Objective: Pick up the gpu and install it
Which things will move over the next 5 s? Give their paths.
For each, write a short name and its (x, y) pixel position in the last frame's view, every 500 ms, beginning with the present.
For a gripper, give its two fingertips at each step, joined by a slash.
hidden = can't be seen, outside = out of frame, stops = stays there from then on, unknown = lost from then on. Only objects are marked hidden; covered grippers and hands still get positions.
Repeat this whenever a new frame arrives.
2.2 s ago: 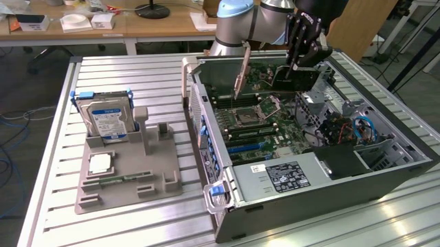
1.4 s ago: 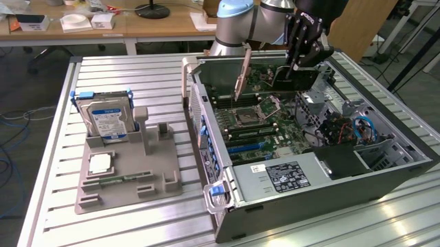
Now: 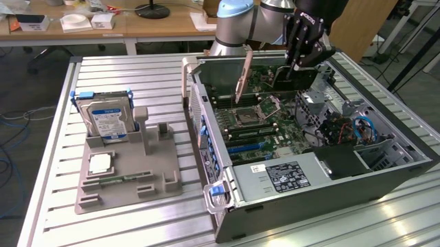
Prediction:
graphics card with metal bracket: (278, 78) (276, 80) (275, 83) (273, 85) (272, 89) (270, 91) (269, 93) stops
gripper: (286, 73)/(290, 78) (286, 74)/(290, 79) (285, 77)/(288, 82) (283, 81)/(287, 86) (282, 84)/(286, 89) (281, 87)/(285, 92) (280, 89)/(284, 95) (280, 91)/(283, 96) stops

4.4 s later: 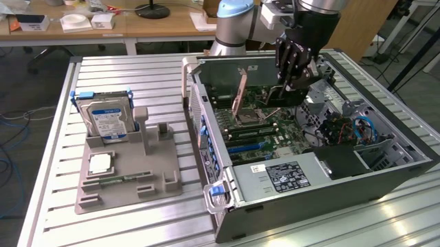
graphics card with metal bracket: (269, 95) (268, 96) (268, 98) (267, 99) (267, 100) (266, 102) stops
gripper: (280, 91)/(283, 97) (279, 93)/(282, 98) (278, 95)/(281, 100) (278, 95)/(281, 100) (278, 97)/(281, 102) (277, 99)/(280, 104) stops

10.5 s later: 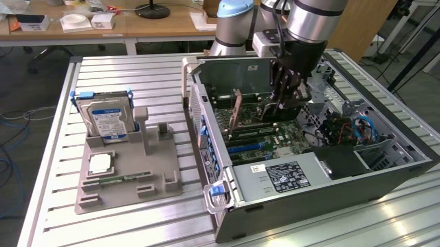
graphics card with metal bracket: (263, 110) (263, 111) (262, 112) (262, 112) (262, 113) (261, 115) (261, 115) (261, 116) stops
gripper: (274, 108)/(277, 113) (274, 108)/(277, 114) (274, 109)/(277, 114) (273, 109)/(276, 115) (273, 110)/(276, 116) (273, 112)/(276, 117) (273, 112)/(275, 117) (272, 113)/(275, 118) (272, 115)/(275, 120) stops

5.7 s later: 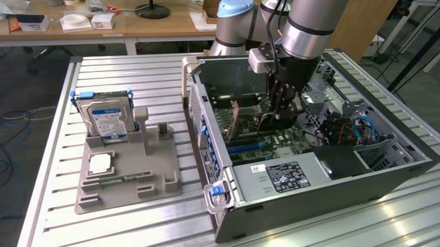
graphics card with metal bracket: (260, 120) (259, 121) (259, 121) (258, 122) (257, 123) (256, 124) (255, 125) (253, 127) (250, 129) (248, 130) (245, 132)
gripper: (271, 117)/(274, 123) (271, 118)/(274, 123) (270, 118)/(273, 124) (270, 119)/(272, 125) (269, 120)/(272, 125) (269, 121)/(271, 126) (268, 123)/(270, 128) (265, 125)/(268, 130) (262, 127)/(264, 132) (259, 128)/(261, 134) (256, 129)/(259, 135)

